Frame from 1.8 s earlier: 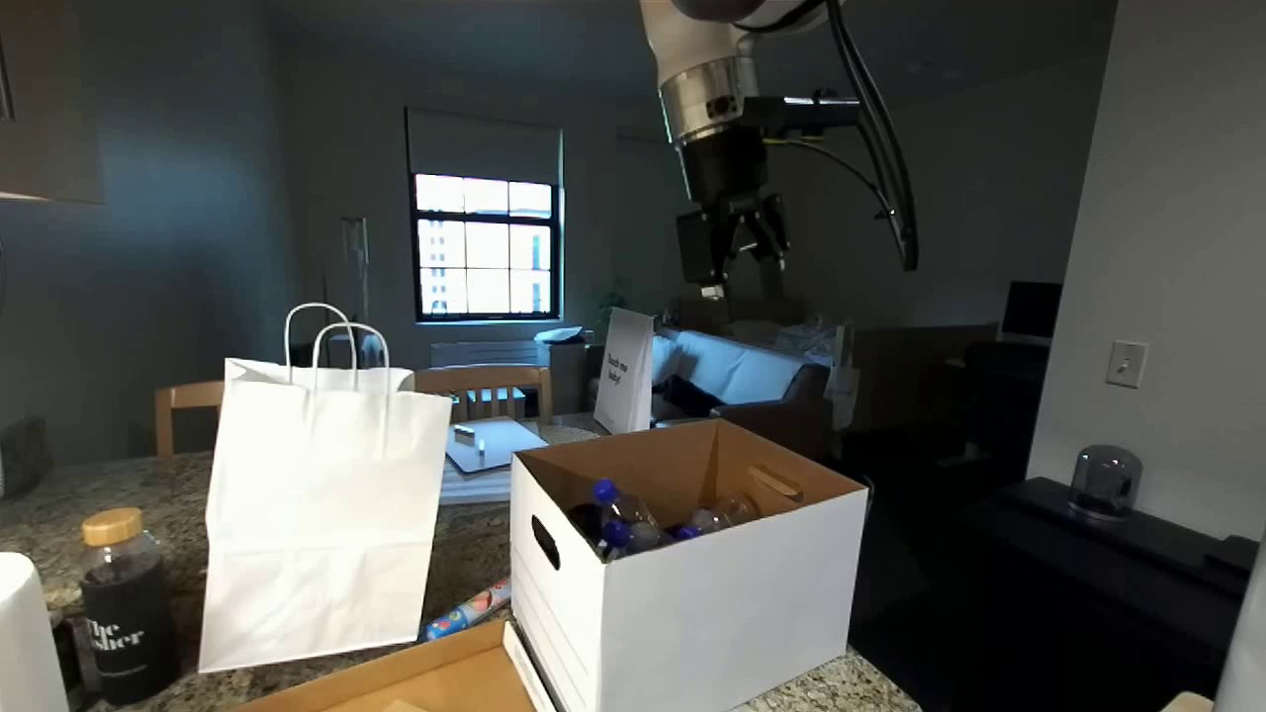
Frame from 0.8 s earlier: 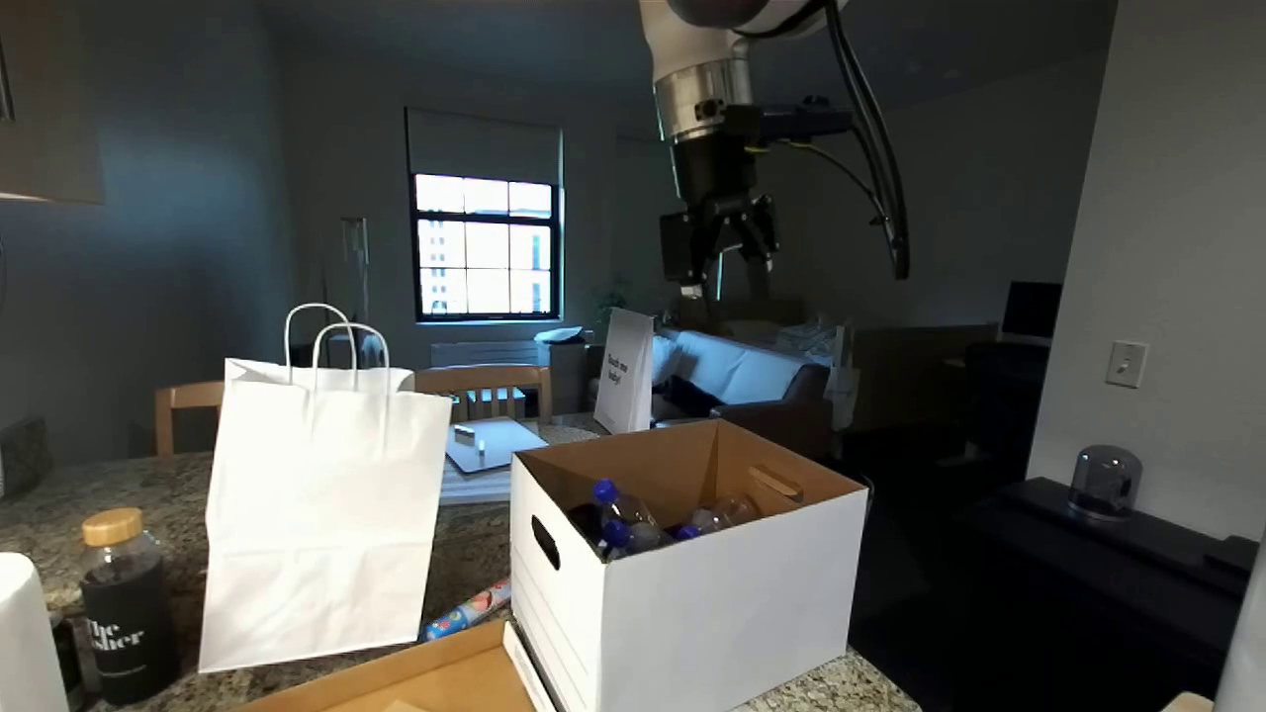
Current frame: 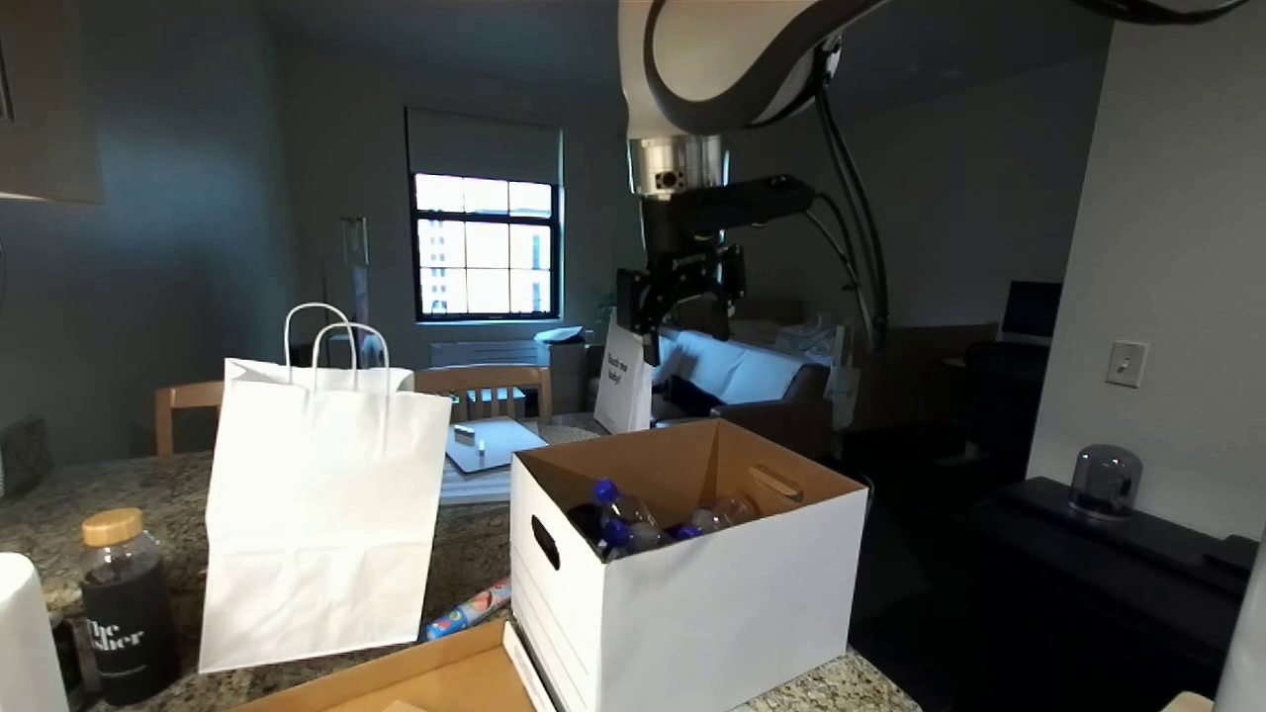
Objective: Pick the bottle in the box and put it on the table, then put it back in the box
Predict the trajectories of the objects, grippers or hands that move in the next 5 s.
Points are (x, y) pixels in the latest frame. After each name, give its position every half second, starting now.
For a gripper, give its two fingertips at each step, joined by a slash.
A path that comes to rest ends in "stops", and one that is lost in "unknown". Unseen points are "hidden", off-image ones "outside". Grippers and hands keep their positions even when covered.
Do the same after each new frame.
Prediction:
gripper: (719, 339)/(656, 362) (719, 347)/(655, 369) (699, 388)/(634, 405) (676, 404)/(614, 418) (665, 439)/(604, 459) (669, 464)/(609, 488) (658, 468)/(599, 495) (650, 467)/(592, 493) (654, 463)/(596, 487) (656, 480)/(598, 504) (641, 490)/(594, 507)

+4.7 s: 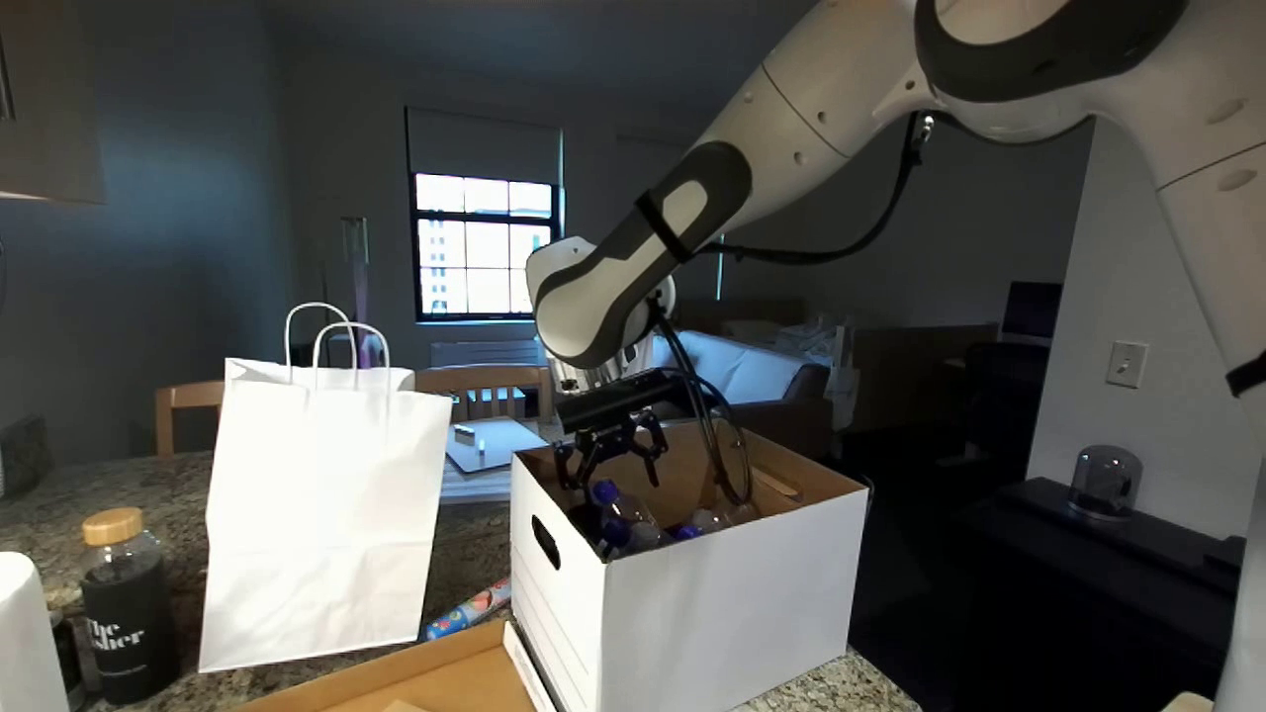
clear water bottle with blue cap: (631, 534) (631, 534) (633, 529) (625, 508) (616, 485) (606, 457) (589, 405) (563, 368) (523, 362) (482, 424) (470, 552)
gripper: (653, 485)/(595, 508) (631, 493)/(592, 507) (629, 492)/(607, 499) (632, 490)/(610, 497) (620, 458)/(596, 464) (609, 403)/(585, 407) (599, 353)/(575, 355) (576, 308)/(553, 308) (543, 296)/(519, 293) (483, 341)/(456, 338) (472, 463)/(440, 463)

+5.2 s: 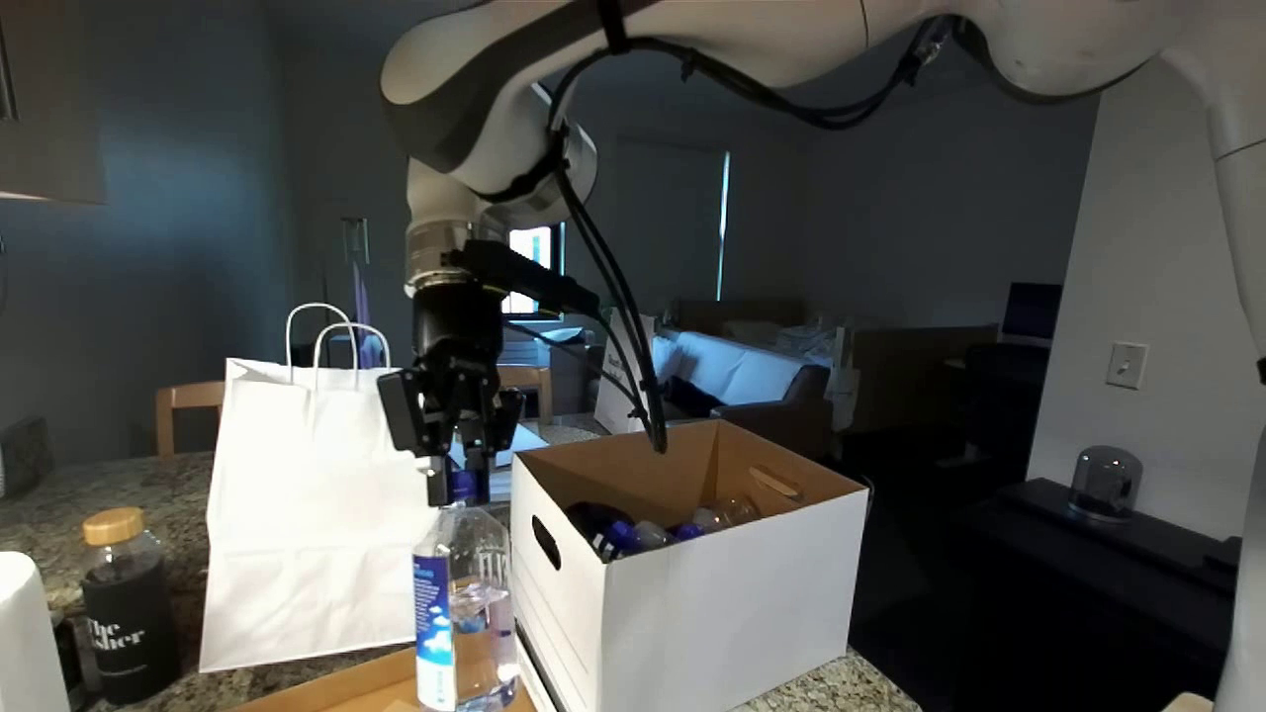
clear water bottle with blue cap: (465, 603) (479, 650) (461, 676) (386, 664) (325, 678) (258, 689) (246, 696) (233, 704) (224, 708) stops
gripper: (478, 503)/(445, 506) (494, 565)/(463, 572) (474, 598)/(444, 610) (401, 571)/(369, 585) (341, 597)/(306, 617) (278, 604)/(238, 625) (260, 638)/(219, 662) (231, 656)/(188, 681) (238, 677)/(195, 704) (243, 667)/(177, 708) (252, 619)/(143, 679)

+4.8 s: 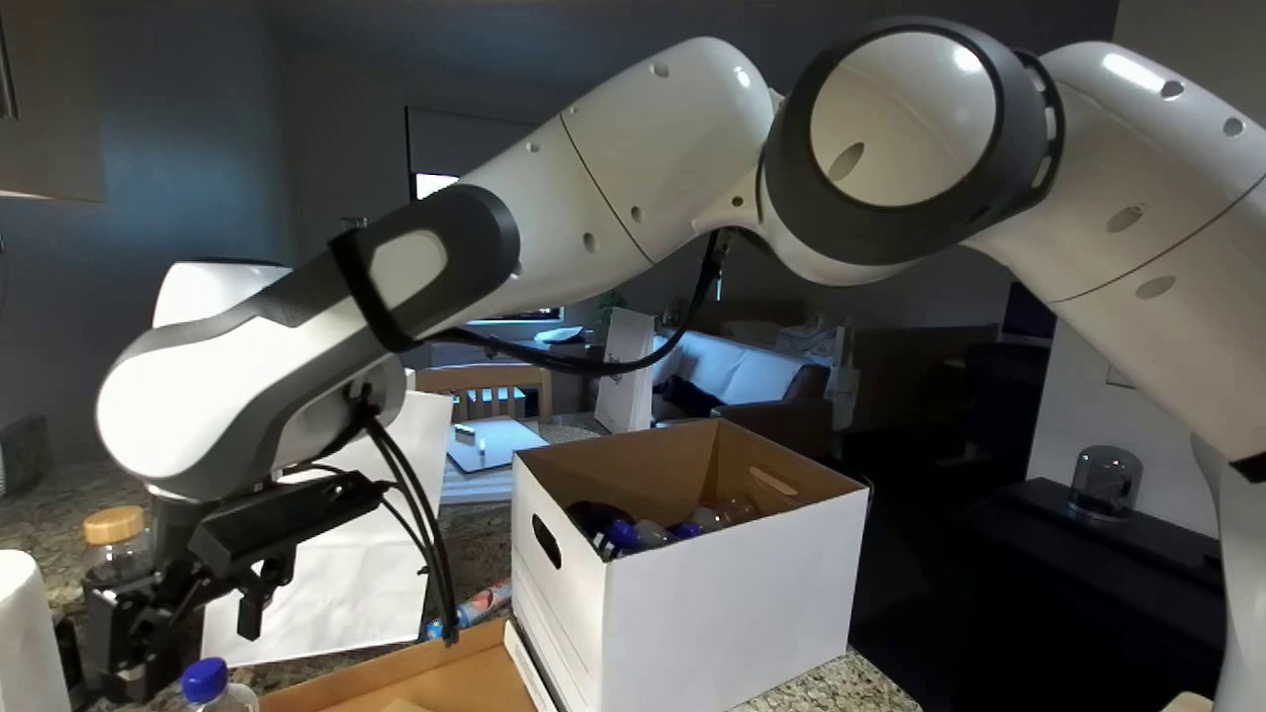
gripper: (245, 638)/(148, 694) (283, 598)/(181, 657) (312, 549)/(219, 607) (376, 451)/(298, 491) (416, 376)/(343, 402) (429, 354)/(358, 377) (443, 372)/(372, 394) (443, 372)/(371, 394) (442, 373)/(370, 395) (405, 387)/(325, 409) (337, 448)/(236, 481)

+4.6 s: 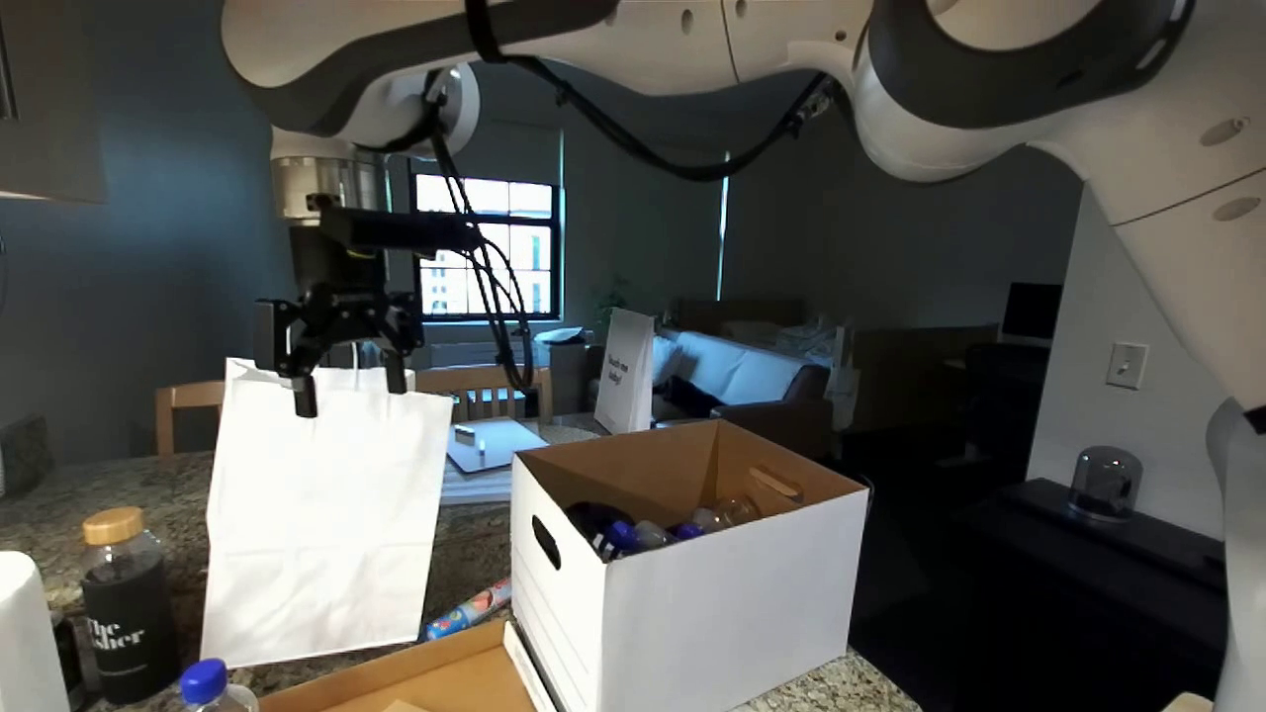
clear water bottle with blue cap: (218, 710) (218, 710) (218, 710) (218, 710) (218, 710) (218, 710) (218, 710) (211, 710) (202, 709) (205, 702) (214, 675)
gripper: (395, 393)/(313, 416) (320, 466)/(214, 504) (268, 549)/(141, 609) (260, 588)/(132, 653) (255, 619)/(126, 688) (272, 641)/outside (256, 669)/outside (227, 689)/outside (218, 692)/outside (220, 667)/(180, 691) (227, 616)/(187, 639)

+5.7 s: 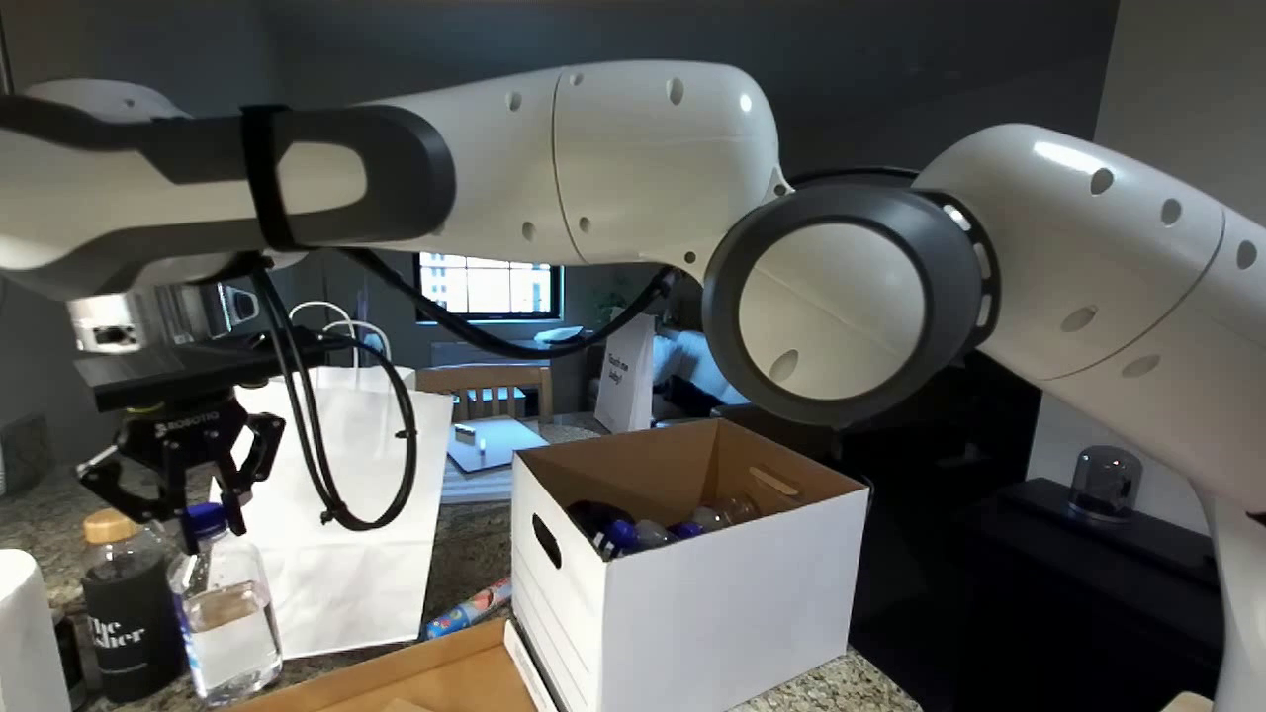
gripper: (238, 532)/(199, 549) (260, 476)/(222, 489) (291, 390)/(254, 399) (302, 383)/(265, 391) (277, 431)/(231, 440) (271, 523)/(140, 570) (256, 607)/(85, 693) (292, 635)/(157, 707) (314, 671)/outside (296, 699)/outside outside

